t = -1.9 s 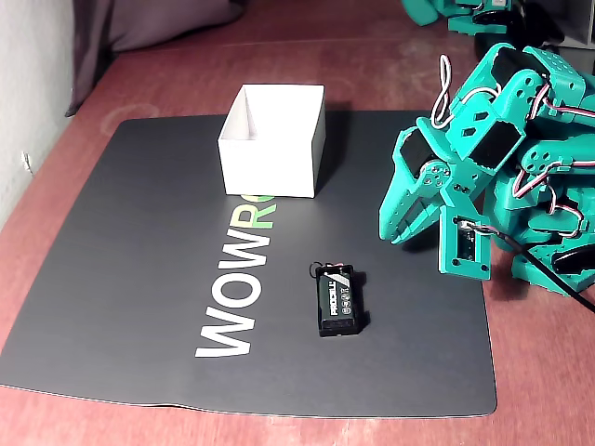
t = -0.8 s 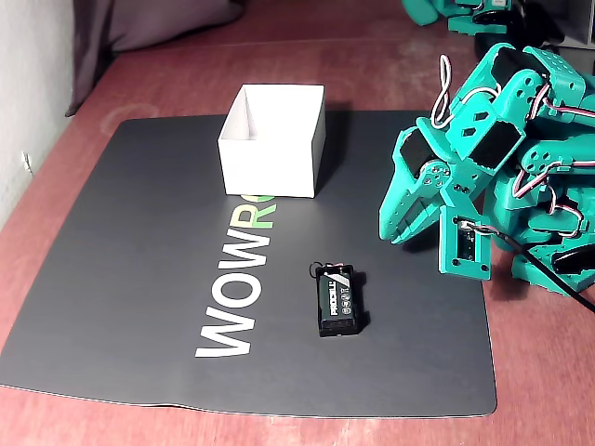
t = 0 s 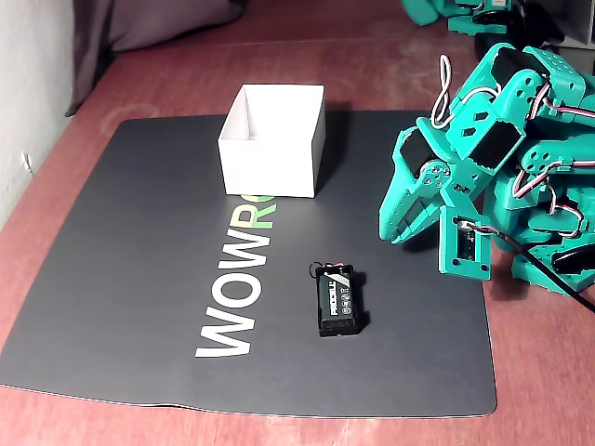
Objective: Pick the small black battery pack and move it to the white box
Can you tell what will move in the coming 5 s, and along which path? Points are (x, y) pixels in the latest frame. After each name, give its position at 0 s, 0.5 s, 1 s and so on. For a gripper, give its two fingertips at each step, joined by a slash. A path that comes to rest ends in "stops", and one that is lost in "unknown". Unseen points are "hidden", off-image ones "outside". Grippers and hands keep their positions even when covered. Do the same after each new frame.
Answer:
gripper: (382, 243)/(381, 240) (382, 243)/(381, 240) (382, 243)/(381, 240) (382, 243)/(381, 240) (382, 243)/(381, 240) (378, 231)/(377, 228) (363, 218)/(361, 215) (342, 239)/(341, 236) (329, 263)/(328, 260) (333, 270)/(329, 250) (340, 270)/(335, 248)

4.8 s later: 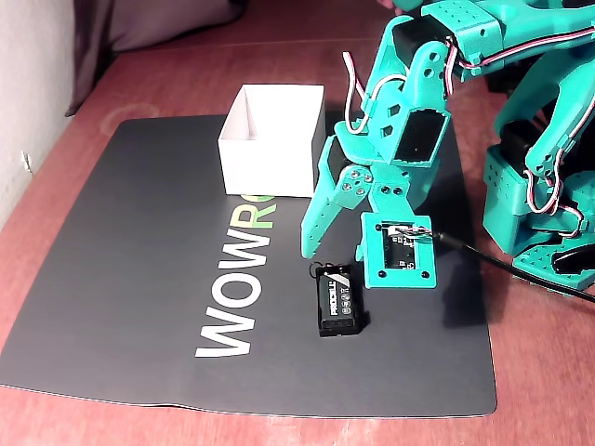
gripper: (339, 270)/(334, 249) (349, 274)/(341, 238) (358, 283)/(349, 245) (341, 293)/(334, 255) (344, 295)/(336, 256) (352, 299)/(352, 260) (360, 310)/(358, 270) (349, 312)/(348, 273) (351, 313)/(350, 275) (346, 315)/(345, 285) (346, 315)/(345, 285)

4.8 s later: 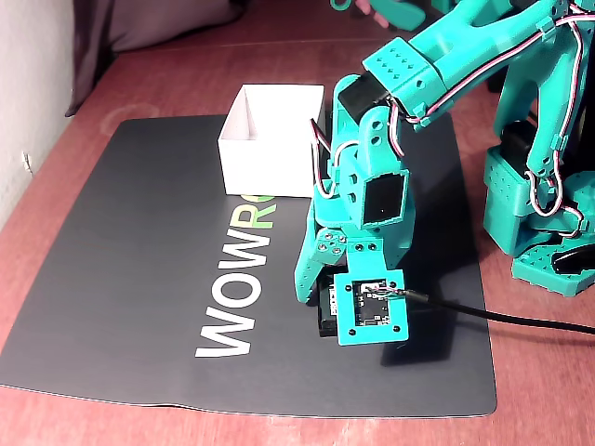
small black battery pack: (337, 300) (339, 300) (340, 300) (343, 299) (347, 298) (348, 298) (352, 297) (353, 297) (358, 297) (363, 295) (364, 293)
gripper: (346, 315)/(345, 285) (348, 314)/(347, 285) (348, 314)/(348, 290) (349, 314)/(349, 291) (348, 314)/(348, 291) (345, 313)/(344, 290) (363, 316)/(356, 293) (363, 316)/(356, 293) (363, 316)/(357, 296) (366, 314)/(361, 296) (366, 310)/(361, 292)

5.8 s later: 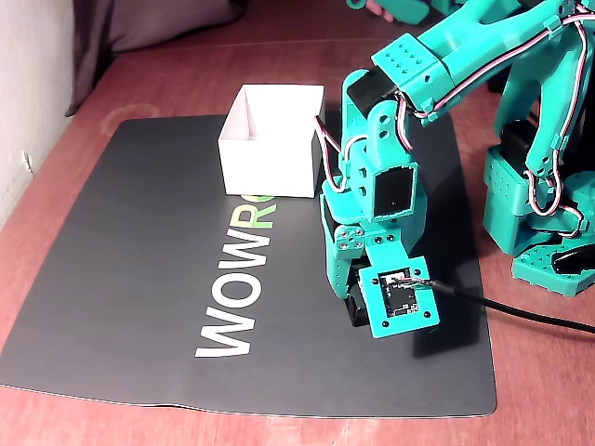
small black battery pack: (363, 290) (356, 284) (349, 279) (311, 246) (274, 192) (264, 134) (264, 74) (264, 73) (266, 101) (265, 112) (265, 122)
gripper: (363, 306)/(359, 291) (365, 306)/(361, 291) (357, 298)/(353, 283) (313, 268)/(310, 254) (254, 198)/(256, 185) (247, 150)/(253, 139) (250, 78)/(260, 70) (253, 72)/(263, 64) (258, 102)/(268, 94) (264, 122)/(273, 114) (257, 122)/(266, 113)

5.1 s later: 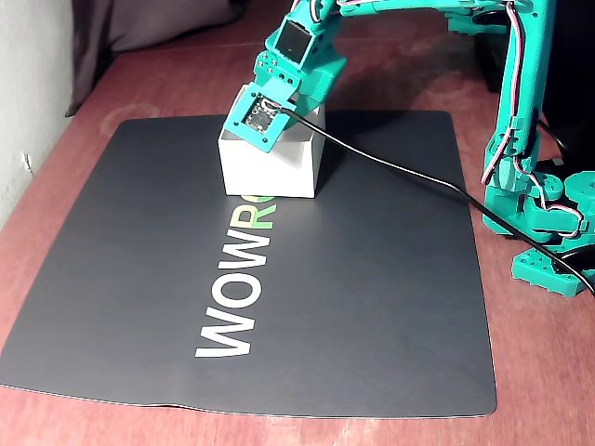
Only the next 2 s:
small black battery pack: (265, 125) (264, 132) (262, 147) stops
gripper: (258, 125)/(267, 116) (259, 128)/(272, 116) (259, 124)/(273, 111) (233, 129)/(240, 112) (294, 176)/(295, 157)

